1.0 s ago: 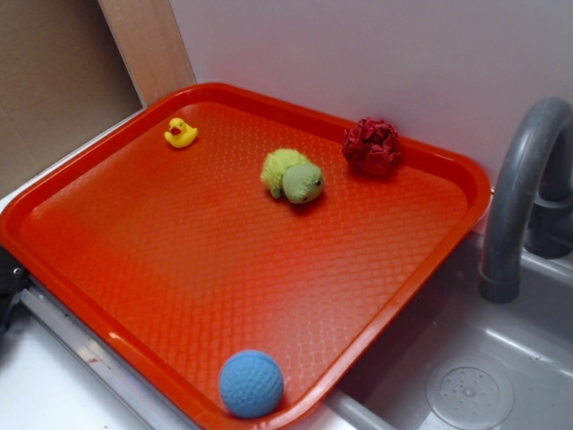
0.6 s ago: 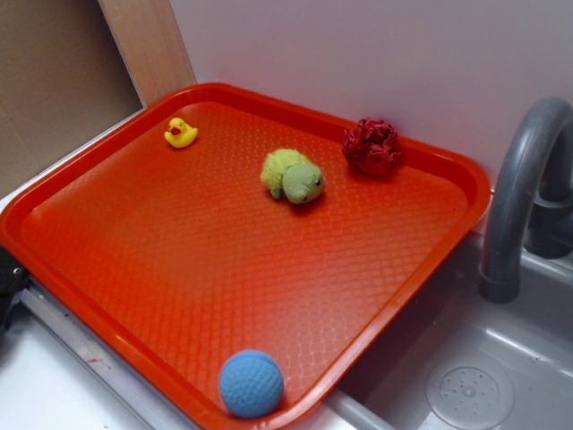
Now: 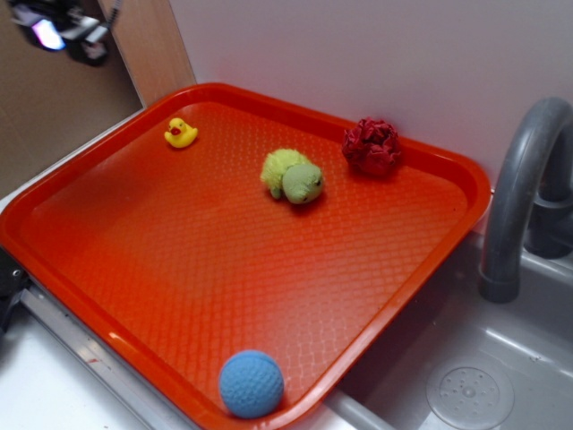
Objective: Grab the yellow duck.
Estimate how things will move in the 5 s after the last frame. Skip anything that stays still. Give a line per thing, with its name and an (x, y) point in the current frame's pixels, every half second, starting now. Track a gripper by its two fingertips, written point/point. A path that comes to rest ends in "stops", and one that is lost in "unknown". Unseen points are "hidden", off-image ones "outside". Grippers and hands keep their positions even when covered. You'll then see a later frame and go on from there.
robot's right gripper: (24, 42)/(61, 51) (144, 107)/(172, 121) (132, 86)/(157, 101) (80, 47)/(106, 64) (126, 119)/(148, 142) (206, 111)/(228, 130) (170, 101)/(191, 122) (164, 97)/(186, 117) (163, 118)/(184, 138) (142, 118)/(163, 140) (147, 130)/(165, 150)

